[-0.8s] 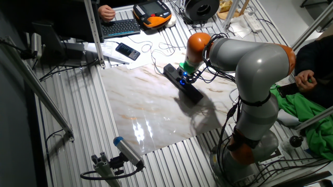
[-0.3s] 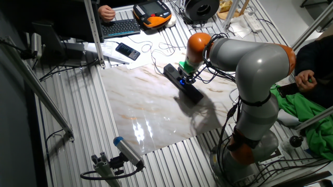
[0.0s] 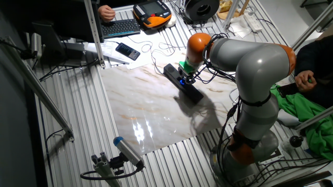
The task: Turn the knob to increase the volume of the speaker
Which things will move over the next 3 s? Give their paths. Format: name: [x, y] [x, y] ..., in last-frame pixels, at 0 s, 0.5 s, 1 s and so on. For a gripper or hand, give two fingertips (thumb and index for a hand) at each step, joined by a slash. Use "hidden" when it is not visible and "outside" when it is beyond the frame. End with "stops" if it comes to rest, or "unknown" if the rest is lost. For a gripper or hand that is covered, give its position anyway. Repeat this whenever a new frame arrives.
human hand on the right: [311, 77]/[307, 82] [312, 78]/[307, 83] [306, 81]/[301, 83] [302, 81]/[297, 83] stops
gripper: [180, 81]/[183, 84] [180, 81]/[183, 84] [180, 80]/[184, 85] [178, 77]/[186, 84] [179, 75]/[188, 82] [182, 77]/[186, 80] [186, 77]/[186, 77]

